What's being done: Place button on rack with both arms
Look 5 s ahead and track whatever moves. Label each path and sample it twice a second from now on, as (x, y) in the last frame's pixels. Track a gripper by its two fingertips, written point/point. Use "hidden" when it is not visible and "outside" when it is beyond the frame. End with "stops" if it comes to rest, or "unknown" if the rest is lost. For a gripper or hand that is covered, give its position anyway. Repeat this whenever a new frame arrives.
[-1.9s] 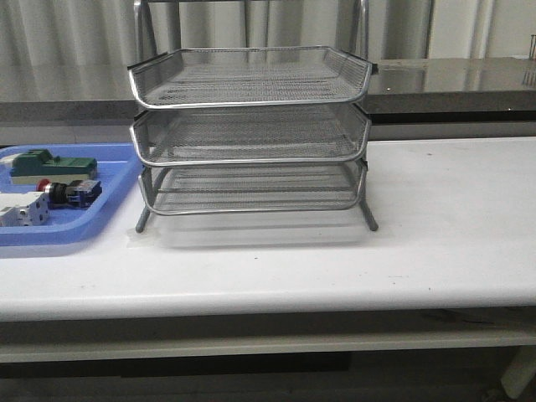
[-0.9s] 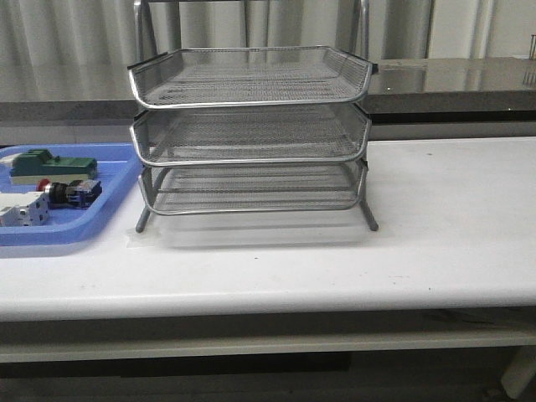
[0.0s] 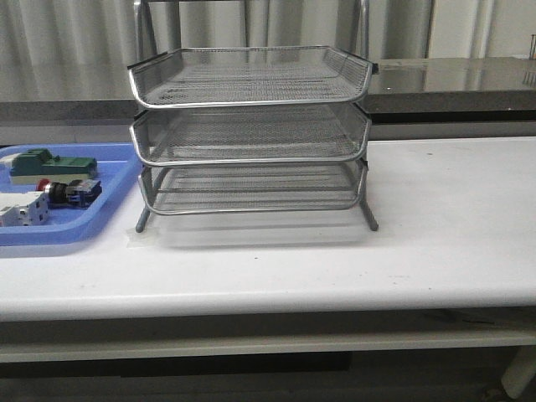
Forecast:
silver wire mesh tray: (250, 133) (250, 133) (250, 133) (250, 133) (250, 133) (250, 133) (249, 132) (249, 144) (250, 161) (248, 173) (245, 175)
robot's right gripper: outside outside (517, 92)/outside (409, 81)/(436, 110) (360, 131)/(383, 155) (324, 136)/(346, 159) (333, 146)/(341, 154) (344, 166)/(353, 176) (375, 203)/(386, 214) (381, 210)/(398, 226) (411, 132)/(449, 157)

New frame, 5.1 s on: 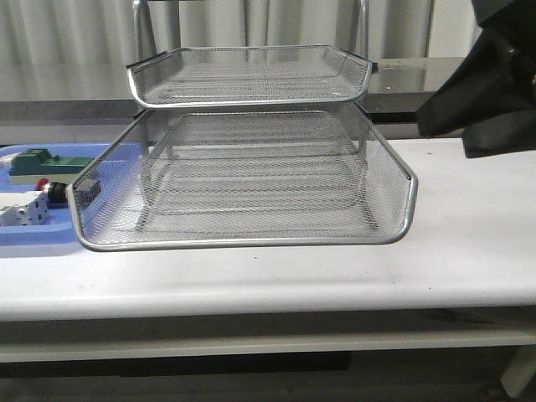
robot's right gripper: (428, 124)/(467, 147) outside outside stops

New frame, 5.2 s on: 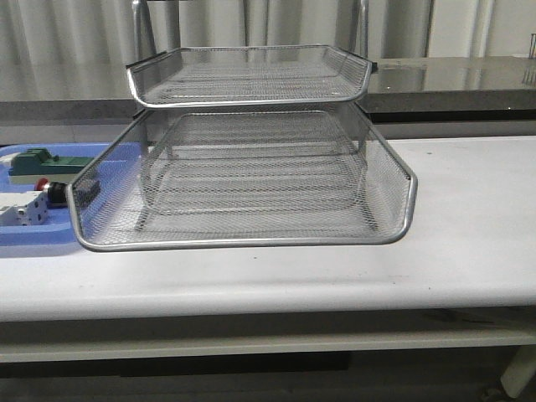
red-capped push button switch: (70, 193) (70, 193) (70, 193) (70, 193) (70, 193) (70, 193) (70, 193) (68, 192) (64, 178) (60, 146) (42, 101)
robot's left gripper: outside outside (3, 95)/(29, 121) (66, 151)/(80, 178) (73, 165)/(85, 192) (69, 181)/(80, 208) (70, 184)/(80, 211) (73, 190)/(79, 208) (74, 180)/(79, 191) (65, 145)/(72, 155) (43, 90)/(57, 99)

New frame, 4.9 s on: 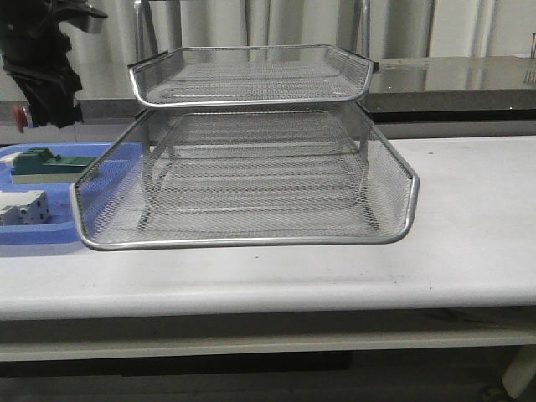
red-capped push button switch: (48, 116) (17, 43) (57, 11) (207, 96) (247, 154) (250, 171) stops
robot's left gripper: (49, 108)/(61, 118) (12, 38)/(29, 45) (71, 11)/(87, 14) (233, 97)/(248, 104) (257, 166)/(272, 175) (252, 164)/(277, 181) (254, 151)/(288, 169) (174, 17)/(209, 21) outside outside outside

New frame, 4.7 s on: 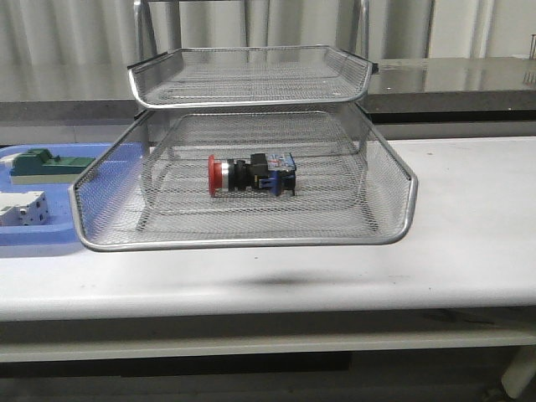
red-capped push button switch: (251, 174) (251, 174) (251, 174) (251, 174) (251, 174) (251, 174) (251, 174) (251, 174) (250, 174) (245, 173) (255, 147)
silver wire mesh tray: (245, 175) (245, 175) (245, 175) (245, 175) (245, 175) (245, 175) (245, 175) (245, 175) (243, 174) (240, 173) (247, 152)
robot's right gripper: outside outside outside outside outside outside (467, 193)/(467, 193) (354, 291)/(354, 291) (286, 312)/(286, 312) (271, 323)/(271, 323) (317, 242)/(317, 242)

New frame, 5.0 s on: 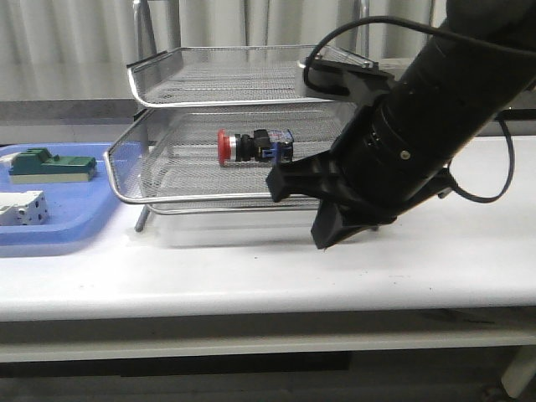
red-capped push button switch: (255, 147) (255, 139) (254, 131) (253, 124) stops
silver wire mesh tray: (247, 152) (248, 146) (249, 139) (250, 132) stops
robot's right gripper: (317, 242)/(317, 242) (338, 164)/(338, 164) (333, 168)/(333, 168) (364, 109)/(364, 109) outside outside outside outside outside outside outside

